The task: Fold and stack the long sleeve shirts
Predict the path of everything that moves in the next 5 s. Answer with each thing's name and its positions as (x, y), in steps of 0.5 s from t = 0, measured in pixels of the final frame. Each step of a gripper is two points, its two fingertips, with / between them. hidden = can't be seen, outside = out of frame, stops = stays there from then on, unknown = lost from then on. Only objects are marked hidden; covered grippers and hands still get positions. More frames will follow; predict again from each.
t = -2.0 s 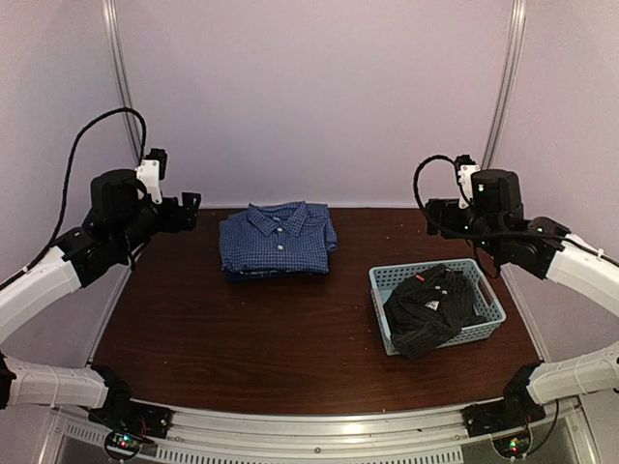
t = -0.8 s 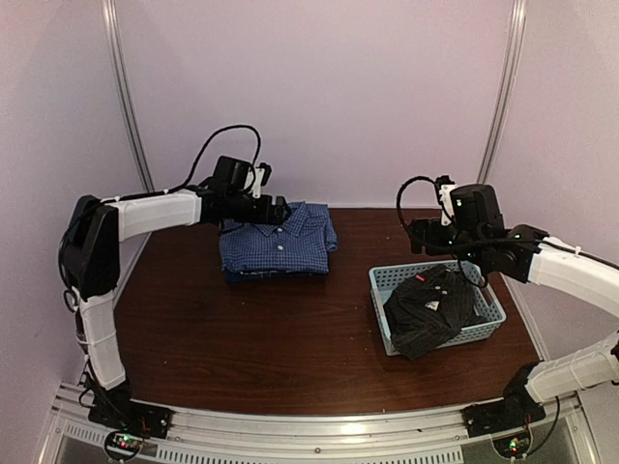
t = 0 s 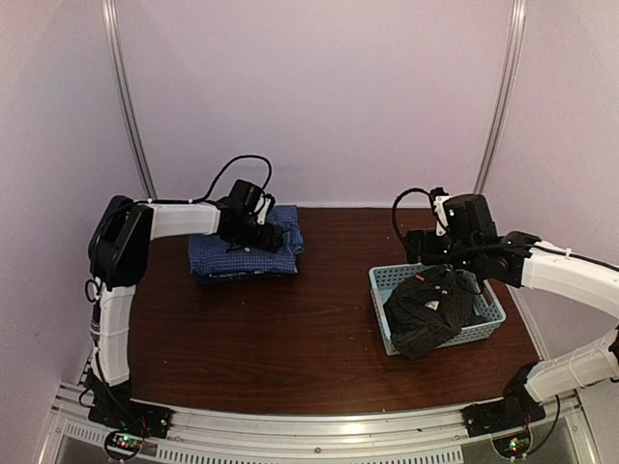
folded blue checked shirt stack: (246, 244) (206, 246) (184, 249) (170, 249) (170, 247) (169, 242) (168, 236) stops
dark pinstriped shirt: (429, 309) (429, 309) (429, 309) (429, 309) (429, 309) (429, 309) (429, 309) (431, 302) (434, 289) (425, 272) (342, 229)
left gripper: (280, 242)/(279, 238) (243, 245)/(241, 241) (222, 252)/(220, 248) (204, 253)/(202, 249) (191, 280)/(189, 275) (185, 270)/(182, 265) (179, 260)/(176, 256) (182, 253)/(178, 249) (192, 250)/(188, 246) (200, 246)/(196, 241) (198, 237)/(193, 232)
right gripper: (404, 240)/(410, 236) (396, 245)/(401, 241) (391, 243)/(397, 238) (393, 241)/(399, 236) (391, 247)/(396, 242) (401, 256)/(406, 251) (411, 265)/(416, 259) (419, 257)/(423, 252) (424, 236)/(428, 232) (413, 208)/(415, 204) (307, 135)/(307, 131)

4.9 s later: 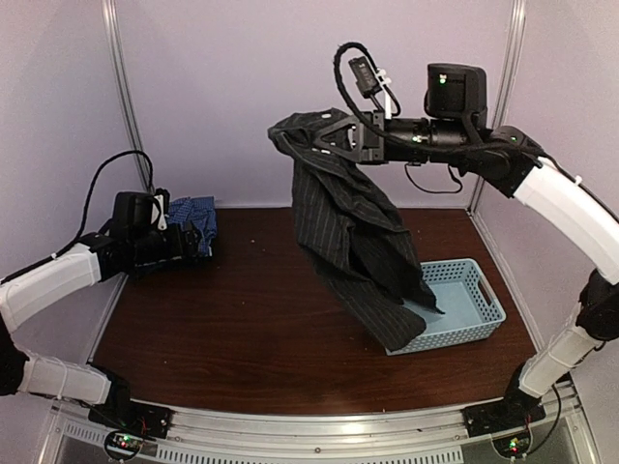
dark pinstriped shirt: (351, 230) (284, 224) (279, 262) (275, 300) stops
light blue plastic basket: (436, 304) (436, 304) (436, 304) (436, 304) (436, 304) (436, 304) (436, 304) (436, 304) (435, 304) (433, 303) (427, 292)
left gripper: (199, 237)/(194, 232) (192, 236)/(187, 231) (219, 257)/(214, 250) (247, 278)/(242, 269) (303, 331)/(303, 323) (335, 359)/(339, 351) (297, 345)/(300, 337) (273, 337)/(277, 330) (328, 359)/(335, 351) (348, 356)/(357, 347) (319, 356)/(327, 348)
right gripper: (312, 141)/(313, 137) (266, 94)/(267, 90) (324, 162)/(326, 158) (382, 232)/(385, 226) (426, 251)/(431, 245) (430, 261)/(434, 254) (420, 269)/(421, 260) (411, 276)/(410, 267) (412, 276)/(411, 271) (415, 275)/(415, 270) (435, 267)/(437, 263)

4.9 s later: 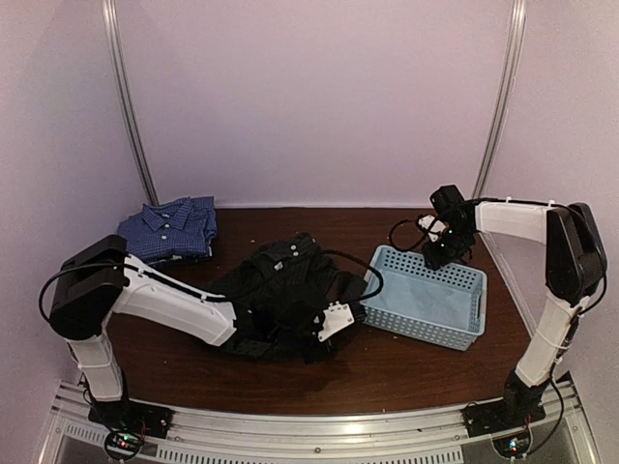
dark pinstriped shirt: (273, 302) (270, 302) (270, 302) (270, 302) (270, 302) (272, 304) (282, 316) (287, 321) (287, 321) (287, 321) (288, 315)
light blue plastic basket: (424, 296) (448, 270) (468, 263) (468, 263) (470, 263) (478, 261) stops
left gripper: (321, 358)/(329, 350) (306, 345)/(312, 337) (306, 348)/(311, 340) (308, 348)/(313, 340) (308, 349)/(314, 341) (316, 352)/(322, 344) (360, 370)/(367, 360) (358, 373)/(370, 360) (297, 315)/(305, 298) (270, 296)/(276, 277) (272, 303)/(278, 283)
right gripper: (429, 267)/(431, 263) (475, 265)/(478, 263) (491, 251)/(495, 249) (461, 240)/(468, 238) (404, 269)/(409, 266) (421, 278)/(426, 275) (416, 266)/(420, 262) (400, 267)/(402, 261) (351, 291)/(350, 282) (315, 297)/(313, 286) (303, 265)/(302, 258)

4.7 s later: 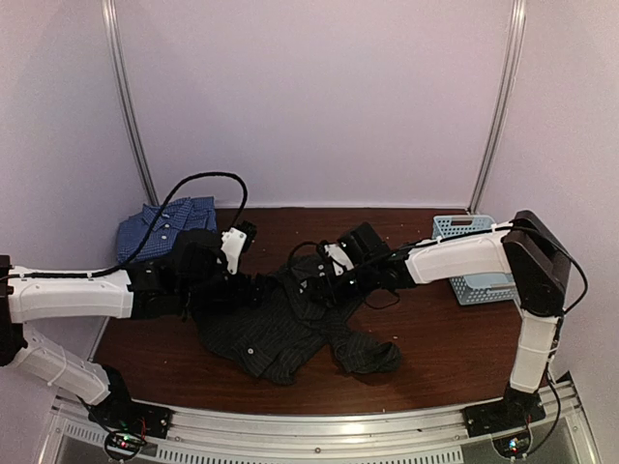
dark pinstriped shirt: (287, 321) (289, 310) (287, 300) (284, 294) (282, 286) (269, 272) (260, 271) (272, 282) (291, 303) (308, 309) (317, 309)
left gripper: (269, 300)/(275, 280) (274, 306)/(282, 285) (289, 294)/(295, 274) (304, 271)/(307, 258) (291, 221)/(291, 217) (269, 148)/(268, 144) (280, 137)/(279, 133) (305, 157)/(305, 153) (363, 199)/(363, 195) (388, 208)/(388, 204) (376, 237)/(378, 231)
right gripper: (307, 294)/(306, 285) (300, 239)/(299, 234) (298, 204)/(298, 200) (302, 190)/(302, 186) (320, 204)/(321, 200) (339, 248)/(343, 241) (329, 272)/(334, 264) (335, 241)/(340, 232) (367, 229)/(370, 221) (371, 244)/(375, 237) (390, 244)/(392, 239)

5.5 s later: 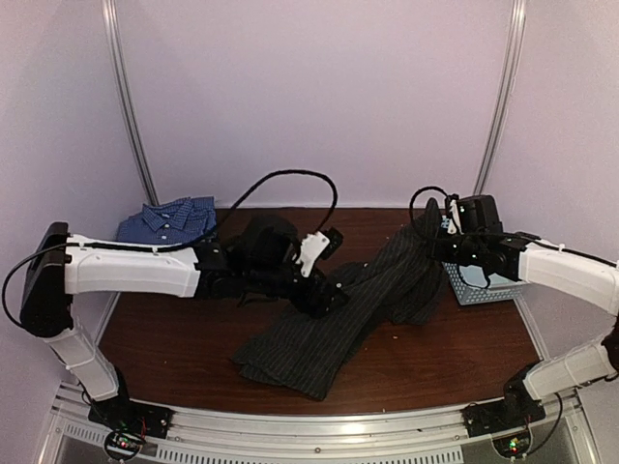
dark pinstriped shirt: (348, 305) (348, 307) (348, 307) (348, 297) (348, 285) (348, 295) (341, 302) (341, 304) (339, 304) (323, 301) (303, 288)
left gripper: (339, 309)/(349, 297) (336, 387)/(354, 374) (320, 394)/(332, 386) (297, 345)/(303, 340) (272, 289)/(274, 285) (275, 321)/(280, 316) (283, 349)/(297, 340) (288, 340)/(297, 332) (282, 313)/(285, 309) (255, 253)/(257, 249) (241, 213)/(242, 209)
right gripper: (427, 247)/(427, 244) (426, 248)/(427, 245) (426, 248)/(427, 245) (425, 248)/(426, 244) (425, 247)/(426, 244) (423, 252)/(424, 248) (421, 255)/(422, 251) (420, 257)/(421, 253) (419, 261)/(420, 257) (414, 272)/(415, 268) (416, 290)/(419, 285)

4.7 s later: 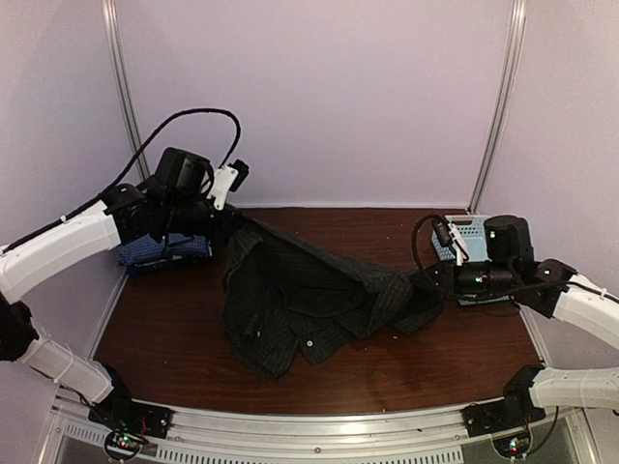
dark pinstriped shirt: (311, 296) (297, 283) (297, 283) (297, 283) (296, 283) (295, 281) (298, 261) (302, 236) (305, 211) (315, 210) (328, 214)
left gripper: (239, 222)/(240, 218) (243, 207)/(244, 203) (244, 207)/(245, 203) (245, 206)/(246, 202) (246, 204)/(247, 200) (246, 198)/(247, 194) (233, 172)/(234, 169) (216, 141)/(216, 137) (199, 110)/(198, 106) (207, 106)/(206, 102) (230, 110)/(229, 106)
right gripper: (410, 280)/(411, 276) (421, 296)/(424, 291) (382, 323)/(386, 314) (345, 325)/(348, 314) (317, 318)/(320, 308) (305, 313)/(309, 306) (336, 263)/(338, 258) (379, 200)/(381, 195) (422, 136)/(423, 132) (435, 118)/(436, 114) (437, 111)/(438, 107)

